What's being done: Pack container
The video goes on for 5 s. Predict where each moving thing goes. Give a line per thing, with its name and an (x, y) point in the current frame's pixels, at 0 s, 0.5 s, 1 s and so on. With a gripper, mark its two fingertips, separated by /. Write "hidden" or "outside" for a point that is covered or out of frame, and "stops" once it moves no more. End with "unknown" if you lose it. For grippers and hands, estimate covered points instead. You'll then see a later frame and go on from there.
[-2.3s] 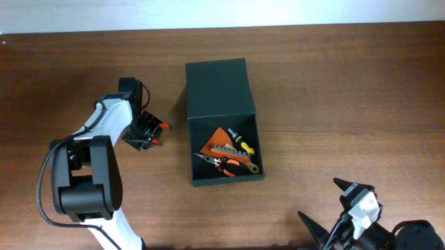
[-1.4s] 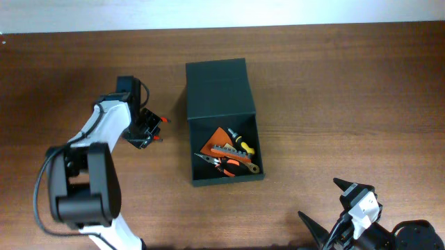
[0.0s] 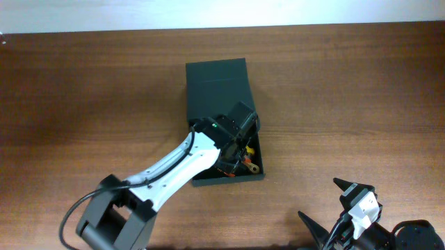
small red-handled cutting pliers: (233, 159) (228, 154) stops
robot's left gripper: (234, 155)/(235, 153) (228, 161)/(233, 150) (187, 129)/(216, 108) (129, 124)/(170, 115) (126, 140)/(168, 134) (132, 139)/(173, 135) (156, 112)/(176, 108) (155, 103)/(155, 103) (167, 112)/(167, 112) (181, 115)/(181, 115) (190, 112)/(190, 112)
robot's right gripper: (299, 211)/(331, 181) (299, 211)/(331, 181) (299, 211)/(331, 181) (299, 211)/(331, 181) (300, 211)/(331, 180) (293, 209)/(323, 173) (263, 134)/(299, 109) (283, 94)/(283, 94) (273, 108)/(273, 108) (263, 107)/(263, 107) (251, 110)/(251, 110)

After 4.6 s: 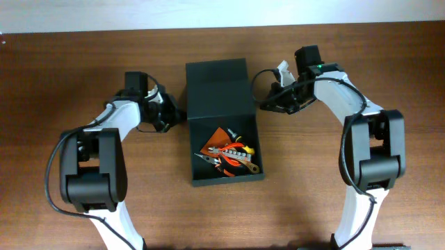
dark green box with hinged lid: (225, 122) (225, 121) (225, 119) (225, 119) (225, 119) (225, 118) (225, 117) (225, 115) (224, 106) (223, 108) (225, 126)
robot's left gripper: (185, 115)/(185, 115) (190, 110)/(190, 110) (190, 108)/(190, 108) (186, 104)/(186, 104) (185, 99)/(185, 99) (185, 95)/(185, 95) (188, 102)/(188, 102) (191, 87)/(191, 87) (193, 87)/(193, 87) (193, 87)/(193, 87) (191, 100)/(191, 100)
robot's right gripper: (260, 107)/(260, 107) (251, 109)/(251, 109) (252, 109)/(252, 109) (255, 106)/(255, 106) (254, 101)/(254, 101) (254, 97)/(254, 97) (253, 96)/(253, 96) (254, 89)/(254, 89) (256, 88)/(256, 88) (262, 95)/(262, 95) (273, 116)/(273, 116)

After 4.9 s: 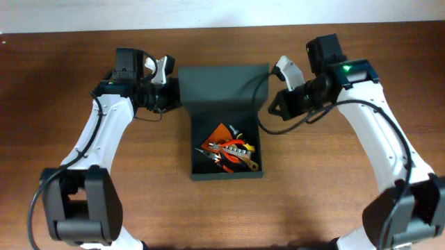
dark green box with hinged lid: (225, 121) (226, 146) stops
robot's left gripper: (192, 97)/(192, 97) (184, 111)/(184, 111) (167, 107)/(195, 103) (140, 128)/(179, 129) (133, 171)/(173, 173) (133, 176)/(173, 177) (121, 171)/(163, 169) (103, 160)/(145, 154) (110, 178)/(148, 172) (121, 181)/(157, 179) (121, 181)/(157, 179)
robot's right gripper: (271, 112)/(271, 112) (284, 128)/(284, 128) (272, 125)/(300, 112) (289, 153)/(316, 126) (302, 212)/(330, 177) stops

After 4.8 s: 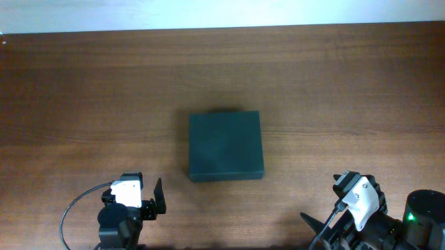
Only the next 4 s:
robot's right gripper: (303, 212)/(332, 177) (303, 212)/(332, 177) (305, 209)/(336, 174) (315, 183)/(354, 166) (312, 181)/(349, 171) (310, 183)/(345, 178) (309, 183)/(342, 181) stops

